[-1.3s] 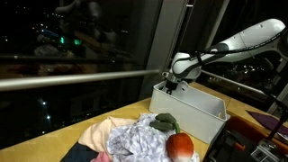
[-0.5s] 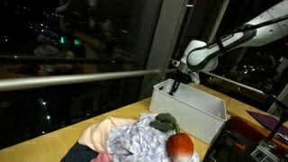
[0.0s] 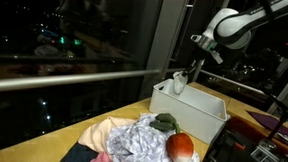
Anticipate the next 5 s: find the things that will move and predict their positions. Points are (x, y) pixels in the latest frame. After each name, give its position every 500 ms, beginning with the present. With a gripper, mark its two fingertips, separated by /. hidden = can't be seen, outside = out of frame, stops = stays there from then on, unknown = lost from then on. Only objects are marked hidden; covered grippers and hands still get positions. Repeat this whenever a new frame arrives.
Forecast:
white sock: (180, 83) (171, 85) (163, 86) (148, 94) (111, 119) (94, 126) stops
gripper: (183, 76)/(183, 76) (188, 58)/(188, 58) (176, 66)/(176, 67) (158, 72)/(158, 73) (152, 64)/(150, 68) (165, 60)/(164, 62) (184, 61)/(186, 64) (184, 62)/(186, 65) (184, 62)/(186, 65) (181, 64)/(182, 68) (161, 86)/(156, 93)

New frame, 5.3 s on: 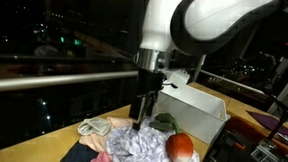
white sock: (94, 126) (94, 127) (94, 127) (94, 127) (94, 126) (98, 121) (108, 114) (120, 110) (128, 109) stops
lavender checkered cloth: (145, 143) (146, 144) (147, 144) (148, 145) (149, 145) (153, 144) (156, 141) (164, 133) (175, 119) (184, 99) (197, 70)
red plush radish with green leaves: (175, 139) (174, 139) (173, 140) (173, 140) (169, 138) (159, 131) (160, 126) (175, 122) (192, 124) (200, 137) (203, 142)
peach cloth: (110, 135) (110, 135) (110, 136) (110, 136) (111, 135) (114, 133) (122, 126) (133, 121) (145, 119) (152, 121) (156, 123)
pink shirt with orange print: (102, 159) (101, 159) (100, 160) (100, 160) (99, 160) (94, 158) (98, 153) (113, 147) (124, 143) stops
navy blue cloth: (86, 155) (86, 155) (86, 155) (86, 155) (87, 154) (93, 148) (106, 140) (121, 134) (132, 132) (134, 133) (135, 133)
brown plush animal: hidden hidden hidden hidden hidden hidden hidden hidden (164, 148) (168, 150) (171, 152)
gripper: (148, 115)/(137, 128) (133, 148)/outside (137, 150)/outside (145, 134)/outside (141, 140)/outside (139, 144)/(128, 159) (133, 140)/(130, 143) (146, 130)/(146, 130) (168, 100)/(168, 100) (182, 75)/(182, 75) (193, 50)/(193, 50)

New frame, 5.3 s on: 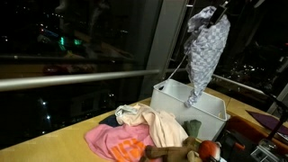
lavender checkered cloth: (206, 50) (220, 40) (206, 56) (187, 84) (182, 105) stops
gripper: (208, 30)/(208, 30) (221, 17)/(221, 17) (206, 39)/(206, 39) (202, 52)/(201, 52) (198, 53)/(196, 54) (179, 70)/(175, 74) (162, 90)/(156, 97) (155, 113)/(148, 125) (162, 123)/(157, 138) (164, 128)/(159, 142) (161, 134)/(155, 147)

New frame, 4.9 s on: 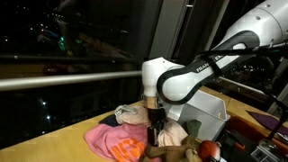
peach cloth: (158, 126) (156, 124) (157, 122) (170, 122) (189, 116) (207, 106) (217, 83) (227, 60) (212, 72) (201, 102) (199, 108)
pink shirt with orange print: (123, 143) (121, 140) (122, 136) (136, 135) (155, 129) (174, 118) (187, 94) (201, 70) (193, 78) (185, 98) (184, 102)
navy blue cloth: (135, 133) (135, 131) (136, 130) (143, 133) (148, 135) (152, 136) stops
brown plush animal: (173, 153) (166, 152) (162, 147) (157, 154) (149, 157) (143, 160) stops
gripper: (162, 134)/(156, 147) (156, 138)/(152, 144) (152, 133)/(151, 134) (163, 122)/(163, 122) (184, 114)/(184, 114) (204, 99)/(204, 99) (236, 58)/(236, 58) (231, 44)/(231, 44) (209, 65)/(209, 65) (206, 66)/(204, 68) (194, 66)/(190, 70)

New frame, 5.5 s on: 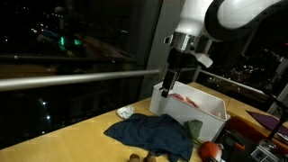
navy blue cloth: (154, 135) (154, 135) (154, 135) (153, 136) (149, 136) (146, 137) (154, 123) (182, 101) (209, 78) (223, 58) (216, 65)
gripper: (170, 89)/(164, 96) (158, 115)/(152, 125) (161, 125)/(155, 137) (165, 137)/(159, 150) (160, 146)/(156, 155) (156, 148)/(155, 151) (158, 122)/(157, 124) (181, 91)/(179, 92) (213, 60)/(211, 60) (228, 38)/(227, 38) (218, 48)/(217, 48)

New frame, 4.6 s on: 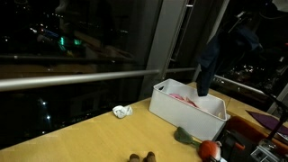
navy blue cloth: (224, 54) (214, 68) (196, 102) stops
gripper: (227, 38)/(226, 38) (217, 51)/(216, 51) (216, 53)/(210, 55) (199, 69)/(192, 73) (192, 102)/(182, 111) (201, 124)/(191, 138) (218, 134)/(208, 148) (220, 139)/(209, 153) (218, 146)/(206, 159) (218, 146)/(206, 159) (218, 148)/(209, 156)

